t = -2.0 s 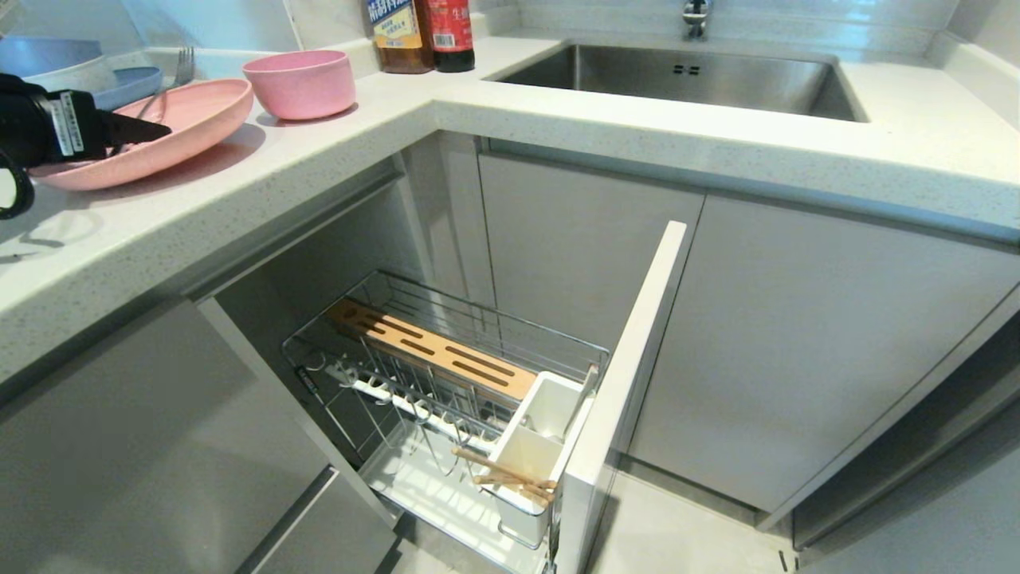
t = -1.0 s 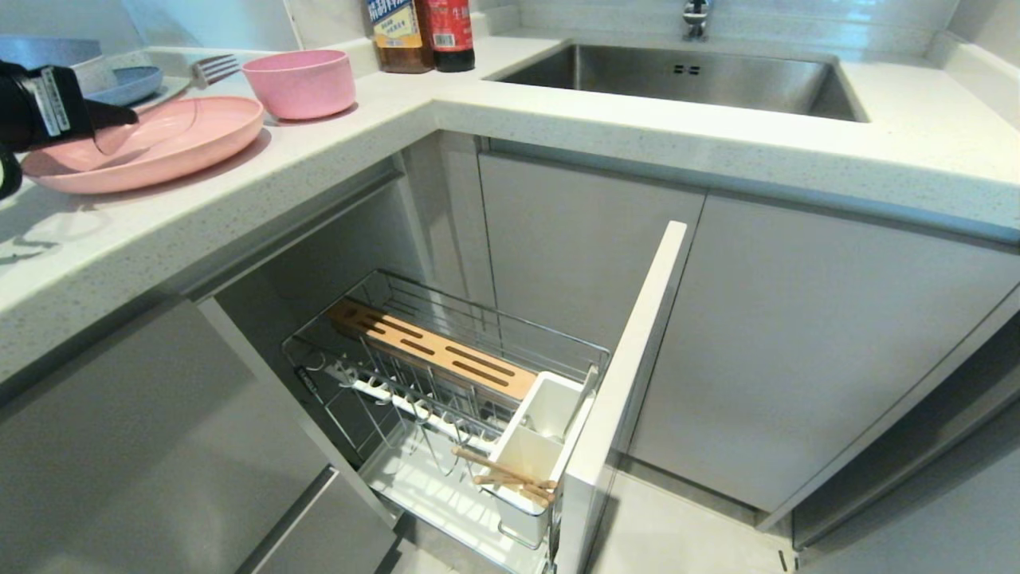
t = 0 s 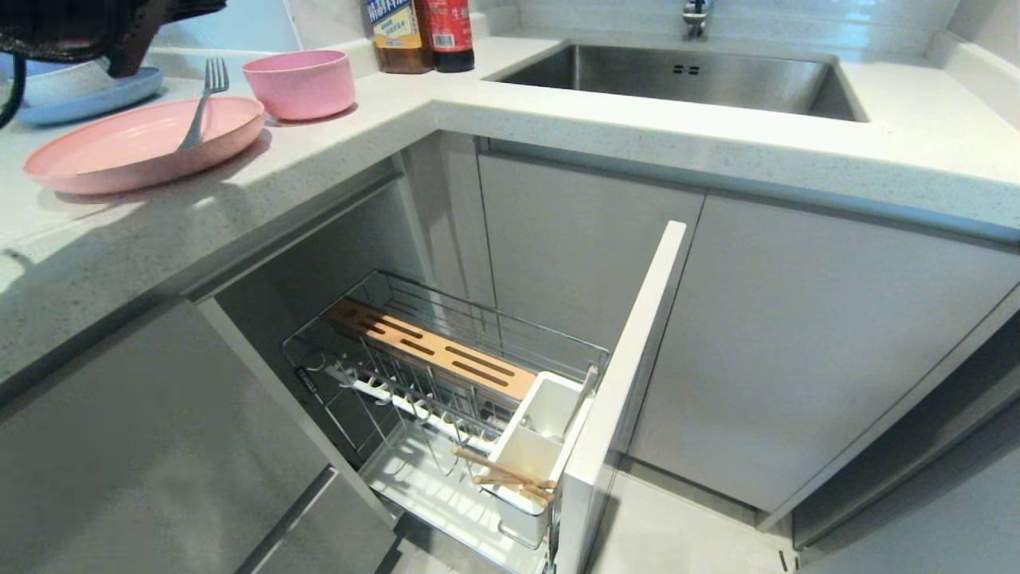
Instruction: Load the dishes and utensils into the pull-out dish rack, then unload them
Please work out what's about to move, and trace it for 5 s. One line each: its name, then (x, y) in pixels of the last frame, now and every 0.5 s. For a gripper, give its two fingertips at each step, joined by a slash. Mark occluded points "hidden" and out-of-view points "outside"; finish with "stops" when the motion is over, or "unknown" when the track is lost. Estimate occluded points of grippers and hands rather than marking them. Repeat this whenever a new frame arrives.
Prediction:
metal fork: (202, 105) (201, 105) (201, 105) (201, 105) (201, 105) (201, 105) (203, 105) (207, 105) (202, 101) (178, 84) (155, 67)
robot's left gripper: outside outside outside (62, 60)/(125, 38) (90, 87)/(187, 67) (126, 92)/(225, 76) (165, 115)/(259, 101) (183, 128)/(275, 117) (197, 128)/(263, 120) (226, 121)/(228, 121) (186, 98)/(188, 98)

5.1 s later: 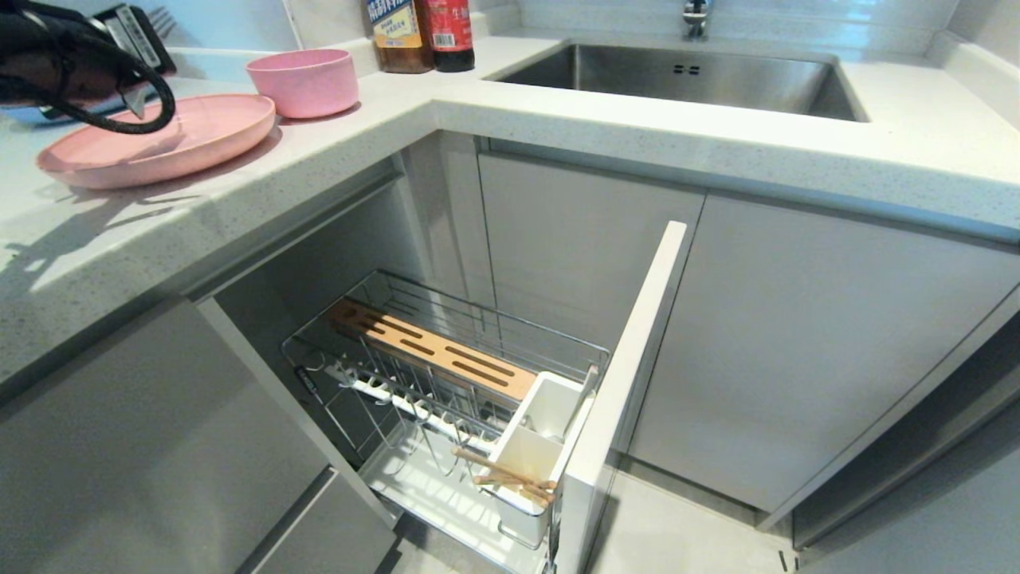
metal fork: (148, 62) (89, 9) (293, 14) (346, 154) (398, 287) (430, 325) (461, 362) (489, 396) (502, 418) (515, 420) (529, 422)
robot's left gripper: (160, 69)/(162, 68) outside (310, 14)/(311, 12) (379, 165)/(381, 164) (416, 297)/(418, 297) (468, 348)/(470, 348) (494, 382)/(495, 382) (501, 406)/(502, 407) (504, 424)/(505, 425) (515, 434)/(517, 435) (528, 439)/(529, 440)

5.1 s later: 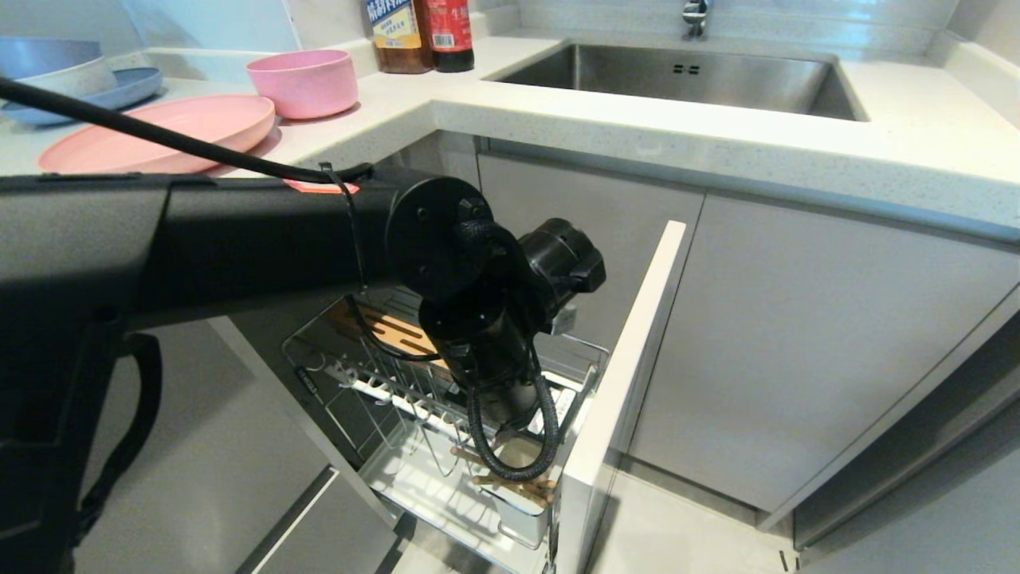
robot's left gripper: (530, 439)/(531, 440) (536, 445)/(538, 446) (542, 444)/(544, 445) (542, 446)/(544, 447) (535, 441)/(547, 448) (514, 428)/(568, 456) (499, 401)/(572, 433) (486, 364)/(557, 386) (494, 298)/(495, 298) (416, 109)/(418, 108) outside

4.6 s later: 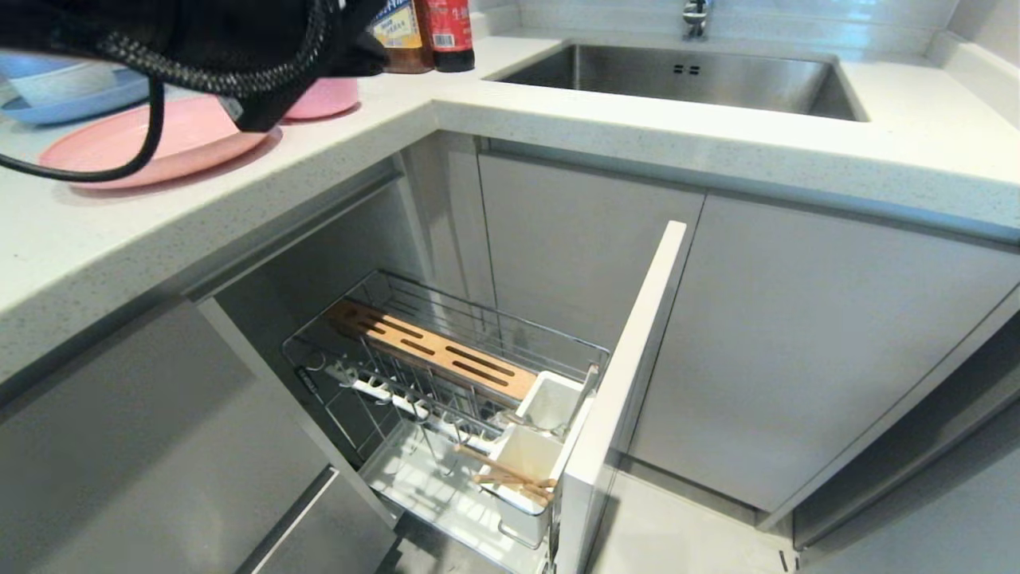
pink bowl: (304, 83) (304, 83) (304, 83) (304, 83) (304, 83) (304, 83) (304, 83) (304, 83) (304, 83) (306, 81) (306, 62)
robot's left gripper: (393, 60)/(395, 59) outside outside outside (276, 38)/(291, 40) (255, 30)/(323, 43) (248, 26)/(335, 45) (254, 33)/(347, 57) (270, 53)/(357, 77) (287, 64)/(370, 88) (300, 81)/(379, 105)

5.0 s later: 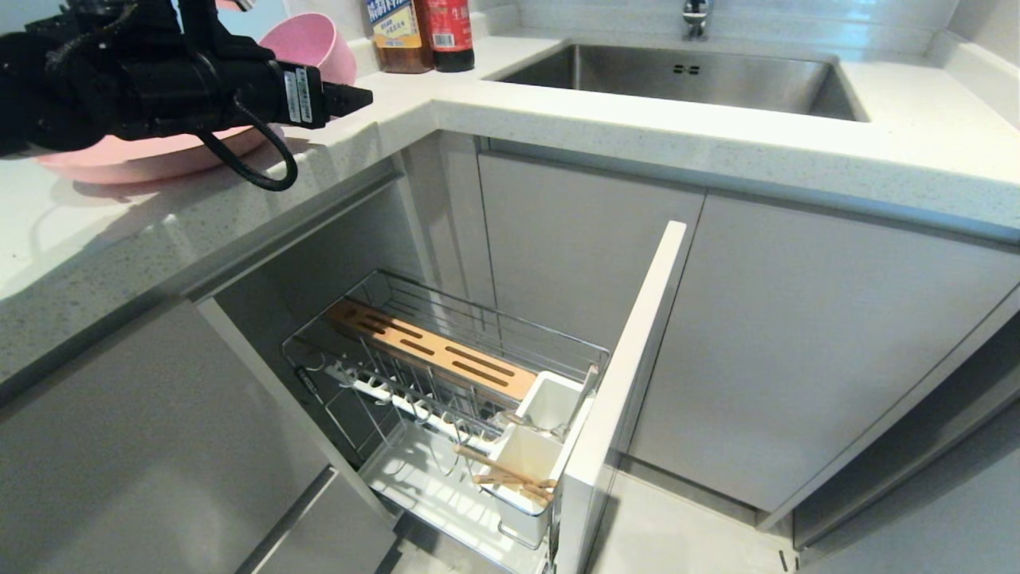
pink plate: (156, 136) (155, 136) (129, 150) (101, 165) stops
pink bowl: (306, 62) (308, 62) (293, 61) (277, 59) (273, 48) (262, 12) (288, 2) (345, 60) (397, 129) (431, 183) (458, 224)
robot's left gripper: (300, 81)/(379, 105) (298, 82)/(377, 105) (313, 86)/(359, 99) (333, 90)/(335, 90) (314, 56)/(316, 56) outside outside outside (395, 42)/(397, 40) (424, 110)/(425, 108) (453, 163)/(454, 161)

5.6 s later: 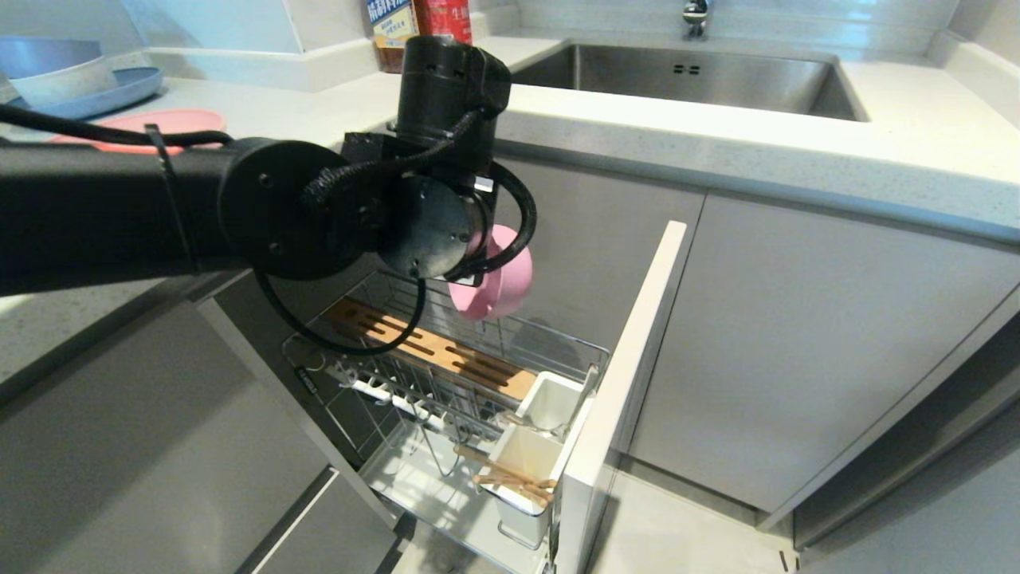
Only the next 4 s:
pink bowl: (489, 273) (489, 281) (488, 282) (478, 272) (478, 270) (481, 274) (489, 271) (497, 286) (500, 300)
robot's left gripper: (484, 221)/(484, 219) (487, 233)/(487, 231) (485, 235)/(485, 233) (474, 221)/(475, 219) (476, 218)/(477, 216) (477, 219)/(478, 218) (487, 226)/(487, 224) (489, 244)/(489, 243) (493, 261)/(494, 259)

